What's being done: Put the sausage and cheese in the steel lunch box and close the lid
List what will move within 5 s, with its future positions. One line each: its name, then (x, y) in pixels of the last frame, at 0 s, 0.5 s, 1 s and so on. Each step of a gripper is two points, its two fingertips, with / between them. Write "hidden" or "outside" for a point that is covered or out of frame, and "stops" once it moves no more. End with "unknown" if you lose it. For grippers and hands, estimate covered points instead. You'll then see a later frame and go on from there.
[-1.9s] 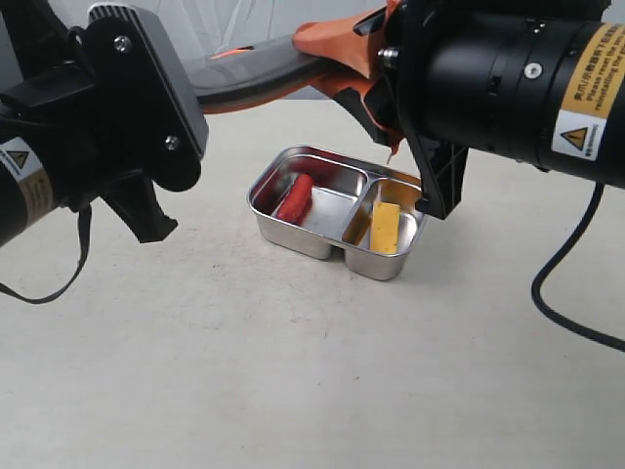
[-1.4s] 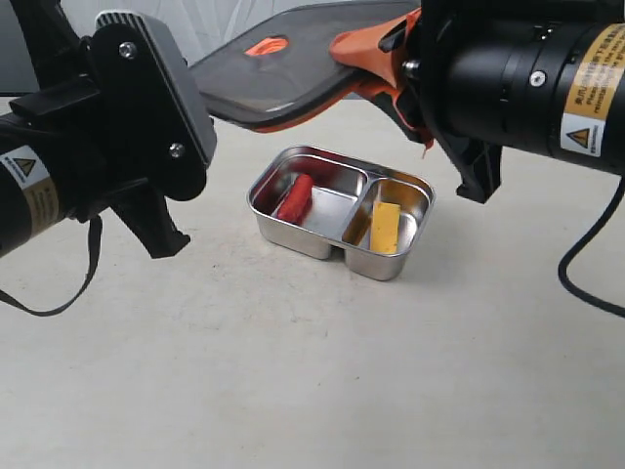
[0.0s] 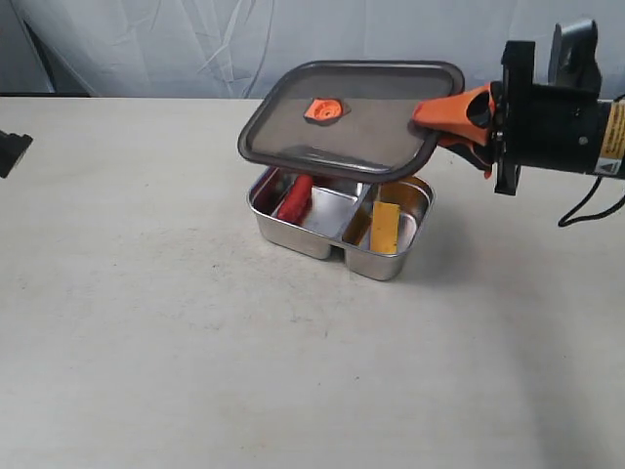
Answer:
dark translucent lid with orange valve: (352, 119) (349, 172) (345, 195) (346, 197) (348, 201) stops
left gripper: outside outside outside outside outside outside outside outside (125, 139)/(122, 149) (161, 194)/(157, 204) (163, 203)/(160, 212)
right gripper: (414, 114)/(422, 130) (406, 169)/(414, 185) (401, 206)/(410, 223) (400, 211)/(410, 228) (396, 214)/(416, 246) (404, 218)/(419, 249) (442, 224)/(442, 244) (473, 207)/(473, 213) (475, 199)/(476, 206) (462, 201)/(462, 209) (468, 199)/(468, 206)

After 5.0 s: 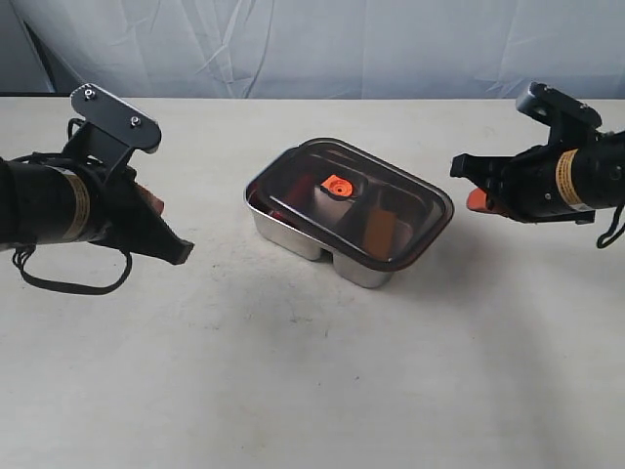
left gripper: (163, 203)/(160, 212) (164, 203)/(161, 212) (171, 202)/(168, 211) (173, 201)/(169, 211) (173, 201)/(169, 211) (173, 201)/(169, 211) (173, 201)/(169, 211) (169, 203)/(165, 212) (148, 198)/(144, 207) (155, 175)/(153, 184) (209, 133)/(209, 143)
right gripper: (468, 199)/(468, 206) (459, 215)/(459, 223) (448, 207)/(448, 215) (445, 205)/(445, 214) (441, 204)/(441, 214) (438, 200)/(438, 210) (437, 199)/(437, 209) (433, 221)/(434, 230) (430, 223)/(430, 232) (436, 205)/(436, 213) (459, 169)/(460, 177)

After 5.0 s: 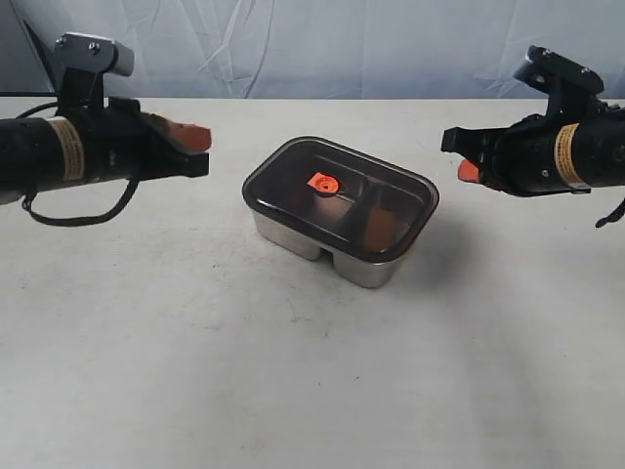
left gripper: (209, 133)/(209, 143) (281, 104)/(281, 112) (290, 170)/(289, 178) (291, 177)/(290, 185) (290, 178)/(289, 186) (287, 173)/(286, 181) (284, 168)/(283, 176) (274, 156)/(273, 164) (203, 96)/(201, 106) (194, 118)/(196, 130) (210, 164)/(212, 176)
right gripper: (459, 169)/(460, 177) (421, 128)/(421, 136) (372, 184)/(372, 191) (374, 183)/(374, 191) (368, 186)/(368, 192) (366, 186)/(366, 193) (363, 186)/(363, 193) (367, 174)/(367, 182) (390, 114)/(390, 123) (516, 114)/(518, 124) (566, 146)/(568, 155)

